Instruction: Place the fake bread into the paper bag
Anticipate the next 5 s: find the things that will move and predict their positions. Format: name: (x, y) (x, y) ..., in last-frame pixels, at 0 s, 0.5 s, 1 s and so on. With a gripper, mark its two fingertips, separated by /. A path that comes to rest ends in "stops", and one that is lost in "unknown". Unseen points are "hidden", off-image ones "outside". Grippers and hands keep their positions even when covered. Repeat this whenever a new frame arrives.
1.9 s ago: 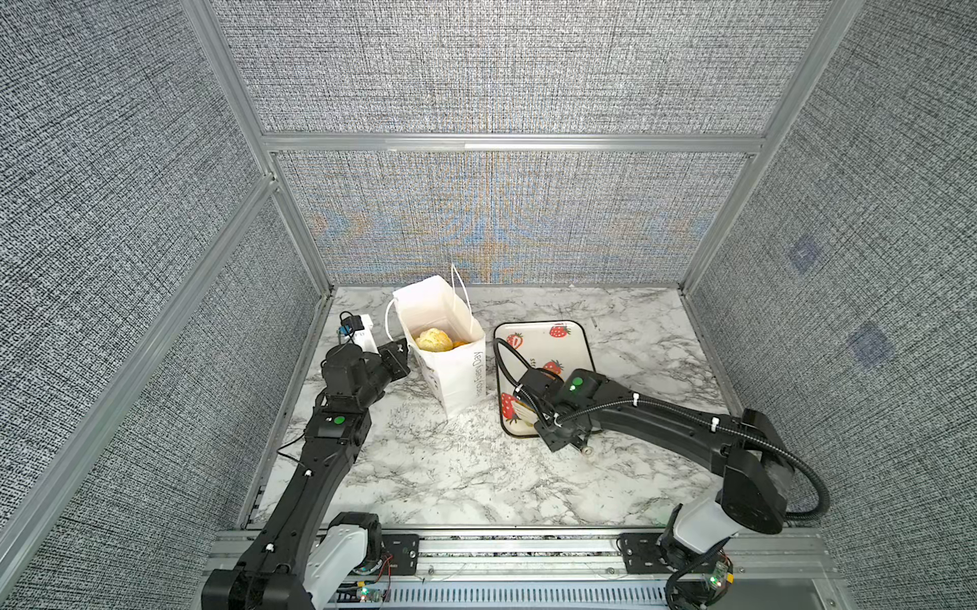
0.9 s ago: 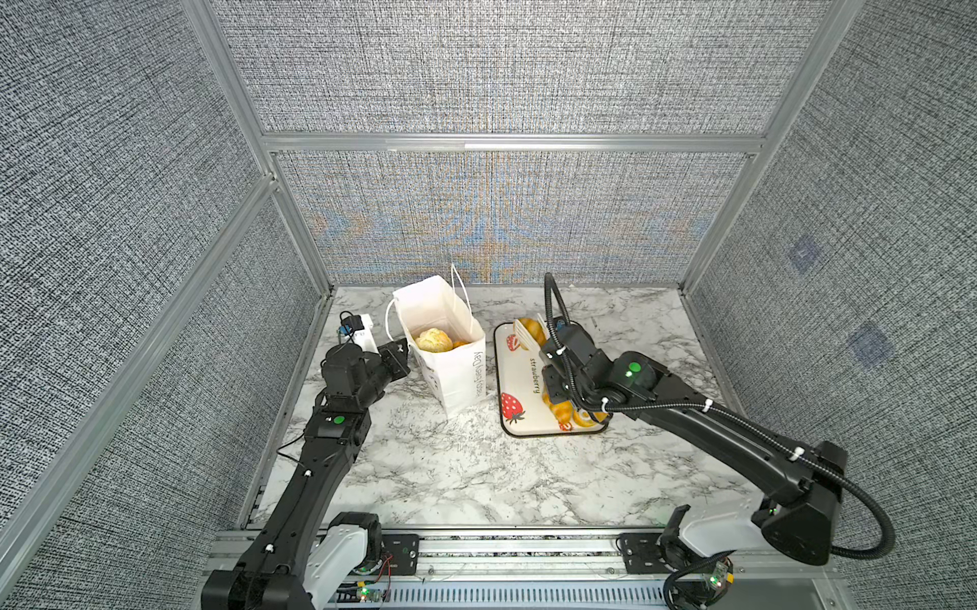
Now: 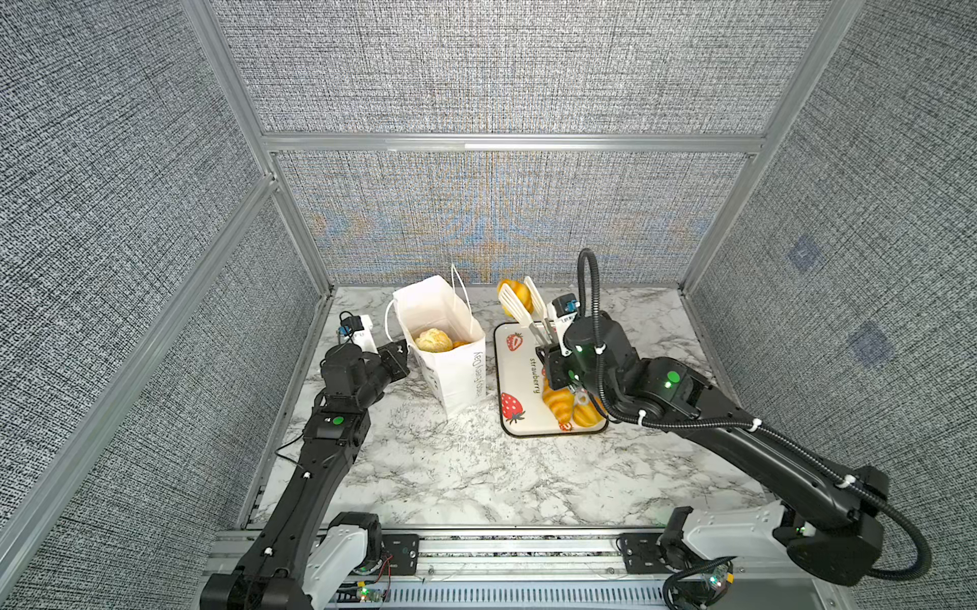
white slotted tongs: (530, 316) (495, 315) (468, 319) (460, 323) (461, 326) (463, 328) (482, 315) (503, 317) (529, 339) (555, 362) (559, 378)
round striped bread roll: (516, 297) (479, 296) (453, 302) (444, 314) (442, 327) (440, 340) stops
right gripper: (536, 337)/(551, 331) (504, 336)/(518, 329) (479, 339)/(492, 331) (470, 343)/(483, 334) (468, 344)/(485, 335) (467, 346)/(487, 337) (482, 338)/(504, 329) (502, 340)/(524, 332) (527, 358)/(549, 351) (552, 376)/(574, 370) (556, 389)/(578, 382)

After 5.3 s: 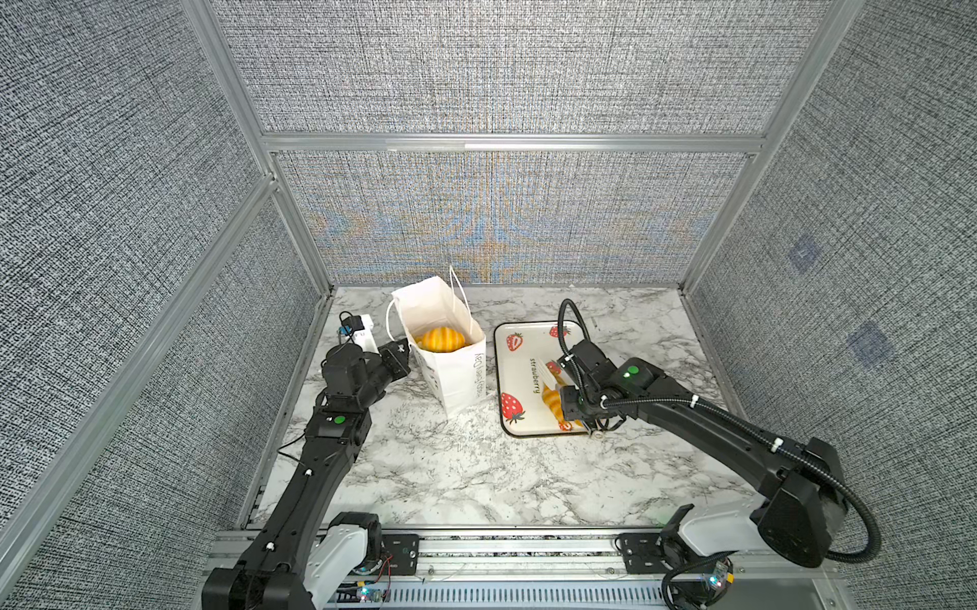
white slotted tongs: (560, 387) (562, 400) (563, 403) (563, 404) (562, 399) (562, 396) (561, 395) (561, 383) (556, 353) (544, 327) (529, 308)
long croissant: (556, 400) (557, 386) (556, 385) (556, 385) (554, 387) (554, 390) (553, 388) (553, 371) (546, 337) (534, 308) (516, 285)
right gripper: (557, 395)/(579, 387) (559, 406)/(580, 398) (560, 409)/(581, 400) (559, 410)/(581, 401) (557, 407)/(579, 397) (557, 404)/(576, 395) (557, 403)/(574, 394) (558, 393)/(574, 385) (555, 368)/(570, 362) (547, 348)/(563, 342) (535, 332)/(552, 326)

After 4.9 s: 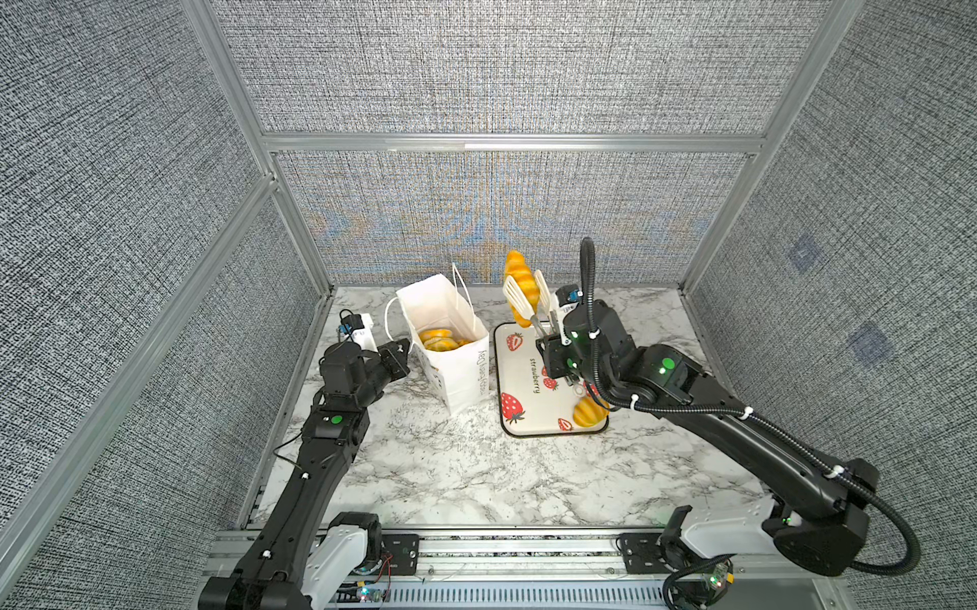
white slotted tongs: (534, 308) (506, 305) (478, 302) (452, 298) (443, 299) (446, 308) (450, 309) (464, 298) (482, 291) (500, 284) (560, 300)
long croissant: (522, 287) (492, 281) (462, 278) (436, 278) (429, 282) (435, 301) (439, 321) (445, 327) (450, 326) stops
right gripper: (539, 332)/(556, 326) (514, 332)/(530, 324) (487, 329)/(503, 321) (464, 325)/(479, 317) (454, 323)/(469, 315) (454, 327)/(470, 319) (456, 327)/(474, 318) (467, 320)/(488, 311) (486, 316)/(507, 308) (504, 311)/(525, 305) (562, 326)/(582, 322)

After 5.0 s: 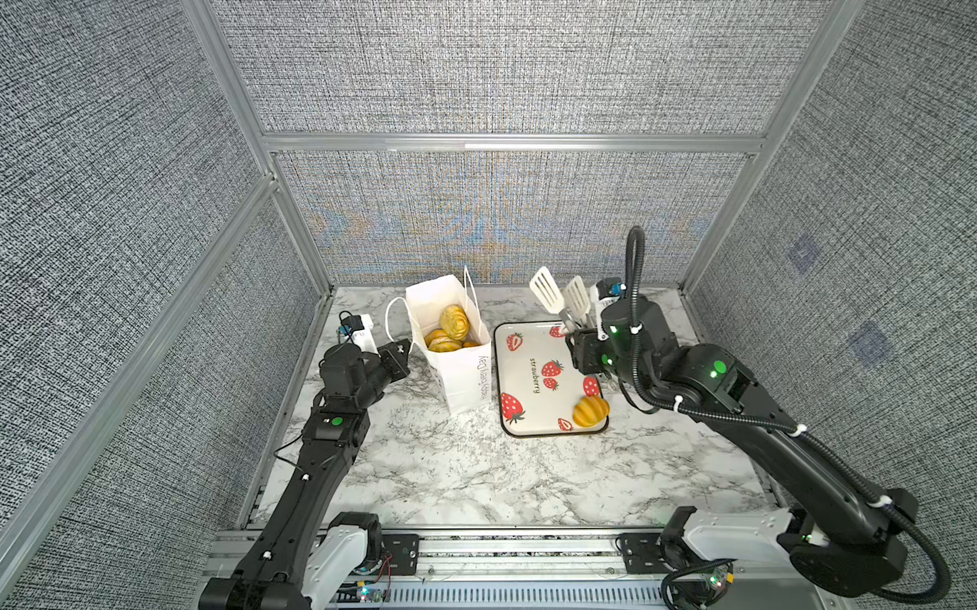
white slotted tongs: (565, 302) (580, 348) (592, 388) (597, 408) (595, 414) (592, 415) (592, 414) (591, 403) (584, 367) (573, 323) (537, 288)
round striped bread roll: (591, 412) (591, 412) (590, 412) (589, 413) (589, 413) (588, 413) (587, 411) (584, 400) (570, 365) (553, 319) (511, 283)
right gripper: (566, 328)/(586, 323) (580, 364)/(600, 358) (590, 396)/(612, 388) (593, 412)/(615, 404) (591, 418)/(612, 409) (590, 420)/(608, 410) (591, 420)/(608, 410) (592, 410)/(608, 401) (587, 379)/(603, 372) (578, 344)/(592, 338) (543, 314)/(557, 308)

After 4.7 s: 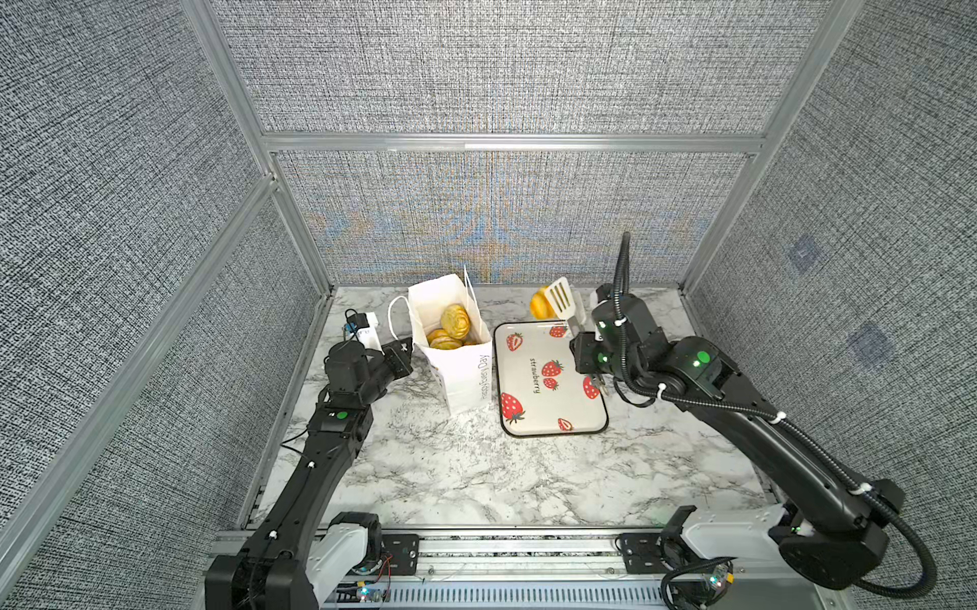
white slotted tongs: (569, 308) (521, 278) (478, 265) (470, 278) (462, 290) (453, 302) (457, 295) (466, 280) (515, 363) (516, 388) (514, 392)
round striped bread roll: (547, 303) (493, 273) (449, 261) (444, 274) (440, 288) (435, 302) (433, 315) (432, 321) stops
left gripper: (412, 337)/(415, 342) (411, 326)/(414, 331) (411, 319)/(414, 323) (408, 319)/(411, 324) (405, 320)/(408, 324) (401, 320)/(405, 325) (403, 321)/(406, 326) (403, 316)/(406, 320) (404, 305)/(409, 310) (395, 300)/(404, 301) (389, 300)/(398, 303)
right gripper: (574, 332)/(588, 326) (528, 305)/(542, 299) (490, 294)/(504, 288) (481, 302)/(495, 295) (472, 310)/(485, 302) (463, 317)/(476, 310) (463, 313)/(480, 304) (470, 302)/(491, 292) (498, 299)/(516, 291) (533, 315)/(551, 308) (533, 348)/(548, 340)

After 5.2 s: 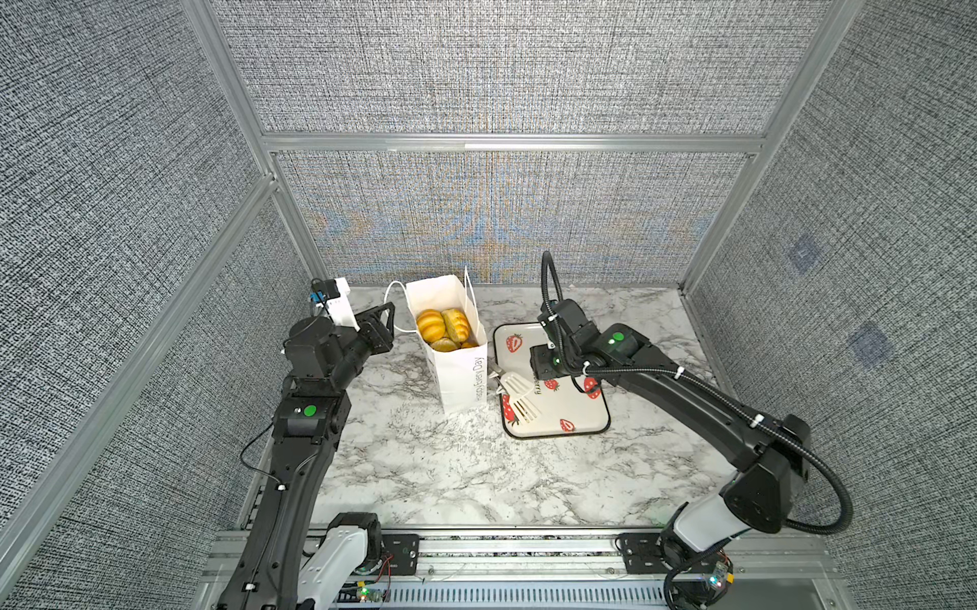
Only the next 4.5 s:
white slotted tongs: (514, 392) (514, 392) (514, 392) (514, 392) (515, 392) (517, 389) (521, 380) (553, 359) (611, 367) (649, 389)
left gripper: (386, 303)/(395, 305) (387, 314)/(395, 317) (388, 324)/(394, 327) (387, 328)/(393, 332) (386, 328)/(392, 332) (386, 329)/(392, 333) (386, 333)/(392, 336) (388, 336)/(394, 339) stops
right gripper: (530, 357)/(542, 348) (520, 359)/(531, 353) (508, 361)/(520, 360) (497, 359)/(513, 370) (491, 359)/(507, 370) (491, 359)/(503, 366) (497, 353)/(506, 358) (531, 333)/(538, 339) (589, 343)/(600, 349) (624, 363)/(642, 371)

